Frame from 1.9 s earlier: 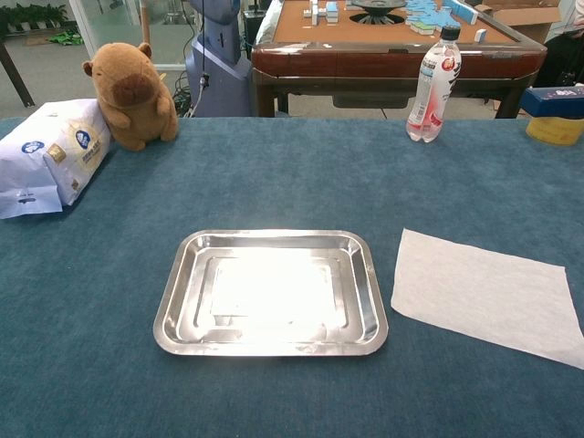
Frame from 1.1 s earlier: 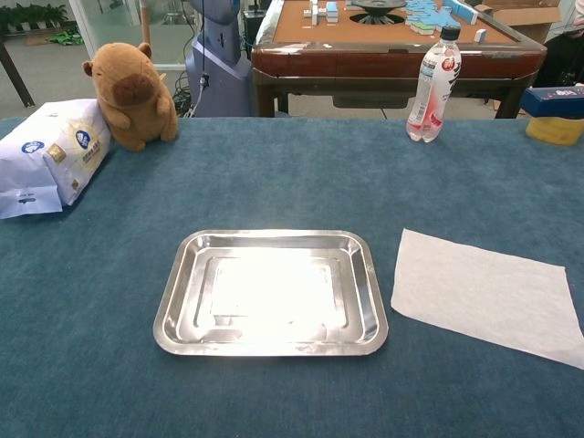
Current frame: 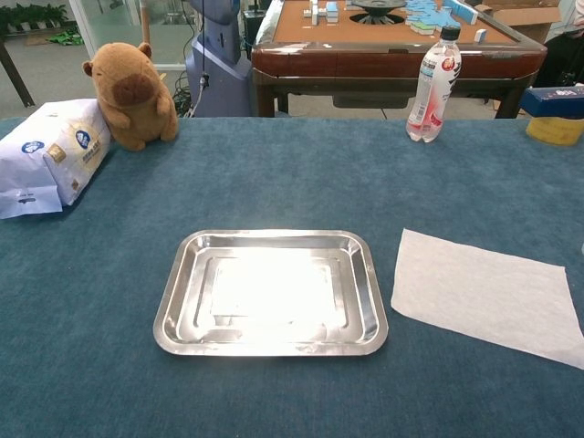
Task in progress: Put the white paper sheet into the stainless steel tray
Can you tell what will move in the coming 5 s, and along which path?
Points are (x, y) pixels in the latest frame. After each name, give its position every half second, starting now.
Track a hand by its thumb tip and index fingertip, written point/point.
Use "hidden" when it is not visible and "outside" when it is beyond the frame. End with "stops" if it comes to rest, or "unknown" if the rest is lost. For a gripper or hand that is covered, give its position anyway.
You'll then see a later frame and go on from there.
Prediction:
white paper sheet: (488, 293) (488, 293) (488, 293) (488, 293) (484, 291) (476, 287) (472, 284) (466, 279) (465, 278) (464, 278) (462, 274)
five-fingered robot hand: outside (582, 333)/(557, 266) (582, 349)/(544, 284) (582, 352)/(530, 288) (580, 351)/(517, 288) (568, 348)/(506, 285) (556, 343)/(500, 283) (546, 328)/(499, 285) (542, 326)/(511, 295) (540, 323)/(519, 303) (531, 307)/(525, 300)

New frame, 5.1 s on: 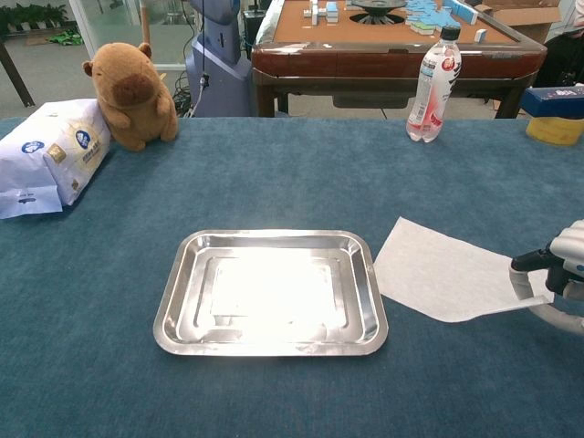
white paper sheet: (462, 273) (460, 262) (456, 243) (481, 193) (442, 184) (380, 197) (337, 235) (331, 269) (326, 287) (323, 287) (309, 283)
five-fingered robot hand: (528, 303)/(527, 299) (523, 270)/(521, 265) (517, 218)/(515, 210) (535, 158)/(531, 150) (475, 150)/(474, 141) (407, 163)/(402, 155) (381, 203)/(375, 196) (397, 224)/(391, 218) (408, 256)/(364, 208) (404, 271)/(344, 196) (377, 277)/(319, 203)

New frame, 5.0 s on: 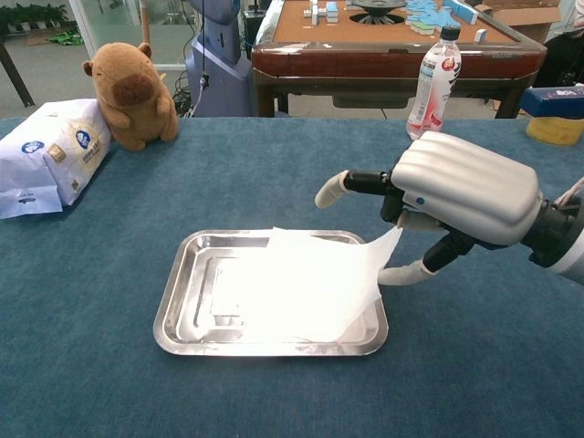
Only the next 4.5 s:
white paper sheet: (309, 283) (292, 283) (294, 286) (294, 288) (278, 289) (273, 290) stops
five-fingered robot hand: (377, 277)/(319, 203) (360, 278)/(304, 200) (373, 289)/(316, 216) (380, 282)/(327, 214) (366, 289)/(317, 220) (360, 296)/(313, 226) (369, 289)/(320, 215) (429, 254)/(398, 198) (582, 228)/(582, 175) outside

